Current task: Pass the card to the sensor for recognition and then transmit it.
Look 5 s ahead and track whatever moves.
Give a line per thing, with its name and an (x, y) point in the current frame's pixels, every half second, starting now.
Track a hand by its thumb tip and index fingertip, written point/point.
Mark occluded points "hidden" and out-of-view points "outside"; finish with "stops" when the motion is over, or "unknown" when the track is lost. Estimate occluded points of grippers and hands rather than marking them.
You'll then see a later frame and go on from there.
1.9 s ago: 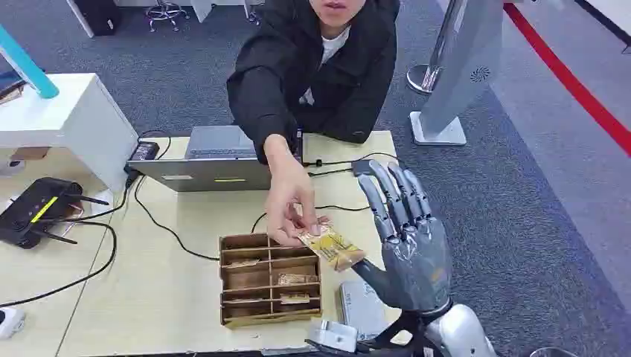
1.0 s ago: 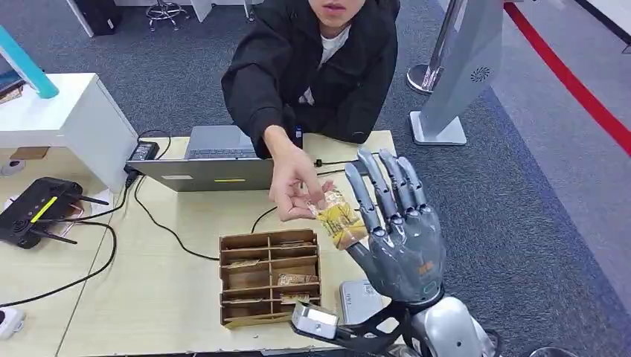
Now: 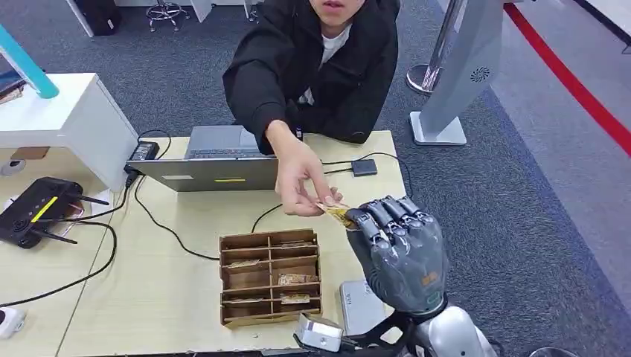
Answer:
yellow printed card: (342, 215) (351, 229) (343, 243) (343, 257) (347, 269) (350, 274) (353, 276) (352, 278) (352, 279) stops
grey robot hand: (350, 226)/(350, 213) (350, 234)/(348, 223) (349, 247)/(349, 234) (349, 261)/(350, 245) (352, 272)/(354, 256) (354, 277)/(357, 260) (355, 278)/(358, 262) (354, 279)/(358, 264) (354, 281)/(358, 264) stops
human hand on the left: (330, 202)/(321, 211) (309, 121)/(303, 134) outside outside outside outside outside outside outside (149, 6)/(145, 3) (67, 44)/(52, 38)
human hand on the right: outside outside (259, 103)/(256, 108) (259, 103)/(256, 108) (258, 102)/(255, 107) (260, 97)/(256, 102) (260, 95)/(256, 100) (258, 97)/(254, 102) (259, 95)/(256, 100) (262, 92)/(258, 97) (263, 91)/(259, 96)

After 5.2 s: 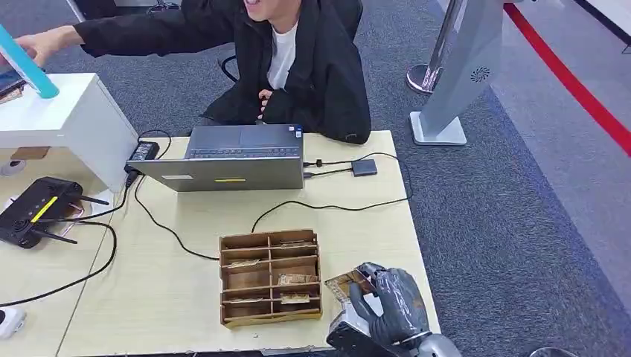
yellow printed card: (352, 285) (348, 280) (350, 285) (355, 292) (358, 295) (360, 298) (368, 297) (377, 296) (381, 296) (379, 299) (376, 300)
grey robot hand: (353, 286)/(359, 268) (350, 281)/(355, 262) (351, 284)/(356, 268) (356, 290)/(361, 274) (359, 294)/(364, 277) (361, 299)/(366, 281) (370, 298)/(373, 280) (380, 298)/(381, 280) (383, 298)/(385, 280) (376, 298)/(383, 282) (373, 299)/(380, 283)
human hand on the left: (26, 63)/(5, 55) (12, 65)/(0, 65) (25, 57)/(6, 29) (74, 43)/(59, 7) (98, 42)/(87, 7) (119, 40)/(111, 2) (118, 43)/(101, 4) (116, 47)/(90, 7) (87, 54)/(60, 23) (16, 67)/(0, 61) (10, 66)/(0, 54)

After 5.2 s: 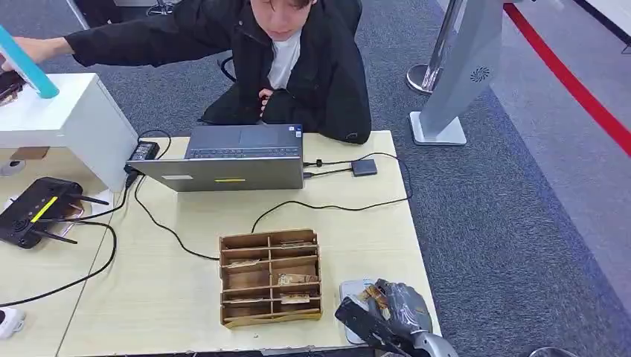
yellow printed card: (375, 300) (371, 300) (371, 293) (378, 262) (383, 230) (378, 216) (351, 193) (321, 181) (242, 72) (240, 109) (248, 112)
grey robot hand: (372, 300)/(379, 283) (367, 303)/(372, 286) (373, 292)/(378, 276) (379, 263)/(385, 248) (385, 233)/(389, 219) (381, 219)/(385, 206) (353, 198)/(356, 185) (325, 188)/(326, 175) (277, 235)/(306, 150) (282, 262)/(313, 165) (283, 283)/(315, 185)
human hand on the left: (8, 66)/(0, 51) (248, 97)/(246, 104) (286, 106)/(288, 113) (279, 94)/(281, 102) (280, 96)/(280, 110) (329, 151)/(320, 184) (335, 178)/(337, 201) (313, 177)/(320, 194) (233, 74)/(229, 66) (236, 107)/(229, 111) (246, 106)/(241, 114)
human hand on the right: (263, 90)/(259, 95) (268, 90)/(264, 95) (274, 95)/(268, 103) (269, 96)/(263, 103) outside outside outside outside (261, 97)/(256, 103) (250, 99)/(246, 115) (252, 101)/(246, 118)

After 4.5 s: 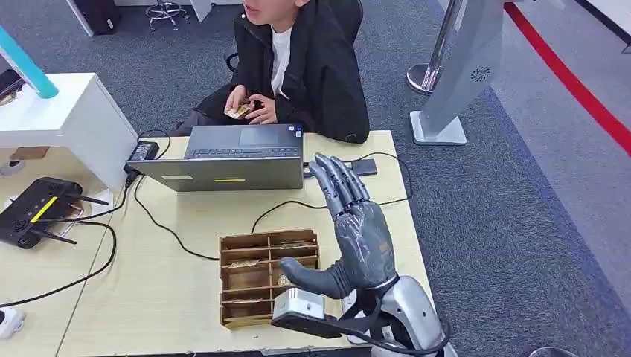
yellow printed card: (240, 109) (248, 112) (256, 113) stops
grey robot hand: (282, 262)/(313, 165) (283, 283)/(315, 185) (283, 298)/(313, 203) (287, 297)/(292, 219) (286, 300)/(284, 227) (283, 306)/(275, 234) (282, 323)/(266, 256) (288, 331)/(267, 267) (294, 339)/(269, 279) (293, 341)/(265, 284) (294, 341)/(265, 286)
human hand on the left: (236, 107)/(229, 111) (246, 106)/(241, 114) (255, 105)/(251, 115) stops

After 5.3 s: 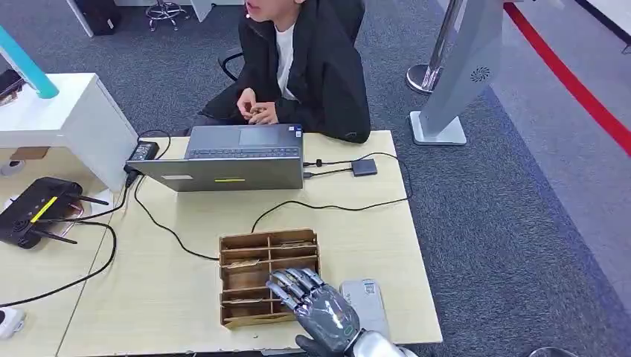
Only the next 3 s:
grey robot hand: (297, 339)/(268, 284) (298, 336)/(270, 282) (295, 329)/(274, 287) (294, 325)/(278, 292) (296, 323)/(281, 292) (297, 323)/(281, 290) (298, 324)/(279, 286)

